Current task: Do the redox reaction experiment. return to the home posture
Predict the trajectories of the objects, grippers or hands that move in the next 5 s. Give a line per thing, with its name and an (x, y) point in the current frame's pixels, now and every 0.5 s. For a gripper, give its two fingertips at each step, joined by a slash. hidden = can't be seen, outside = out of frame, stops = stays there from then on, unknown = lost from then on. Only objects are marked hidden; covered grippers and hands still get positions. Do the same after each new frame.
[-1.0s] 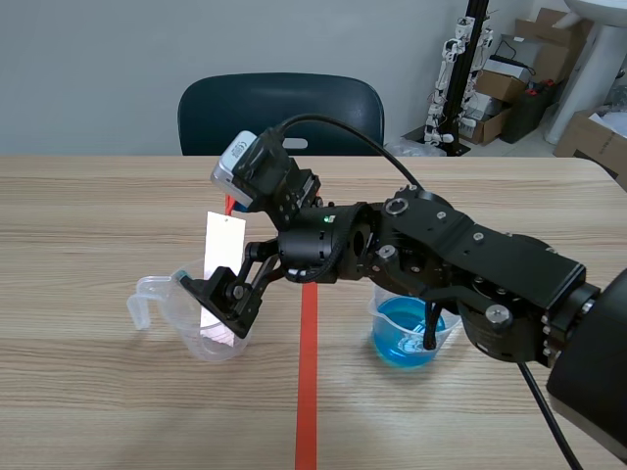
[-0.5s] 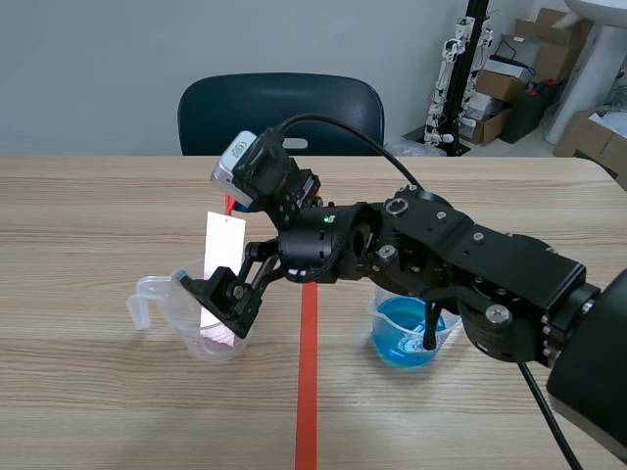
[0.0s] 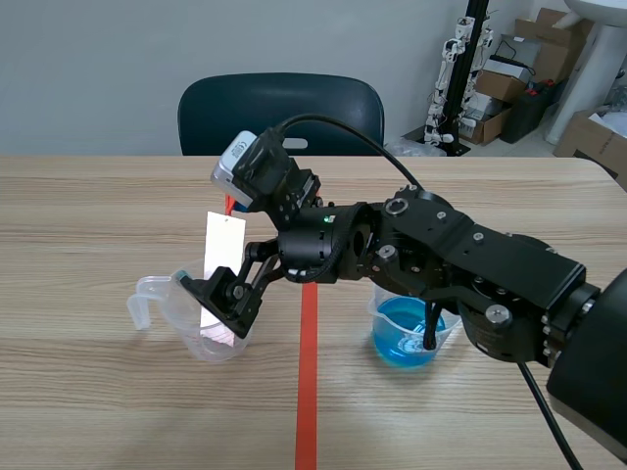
right gripper: (179, 276)/(235, 204) (165, 253)/(227, 181) (136, 154)/(219, 84) (252, 104)/(342, 38) (383, 110)/(482, 46) (475, 154)/(573, 82) (531, 173)/(612, 98) (536, 212)/(625, 129) (517, 220)/(625, 124) (504, 251)/(620, 148) (502, 266)/(612, 164)
left gripper: outside (39, 444)/(0, 416) (14, 386)/(0, 349) (29, 350)/(0, 306) (36, 336)/(0, 289) stops

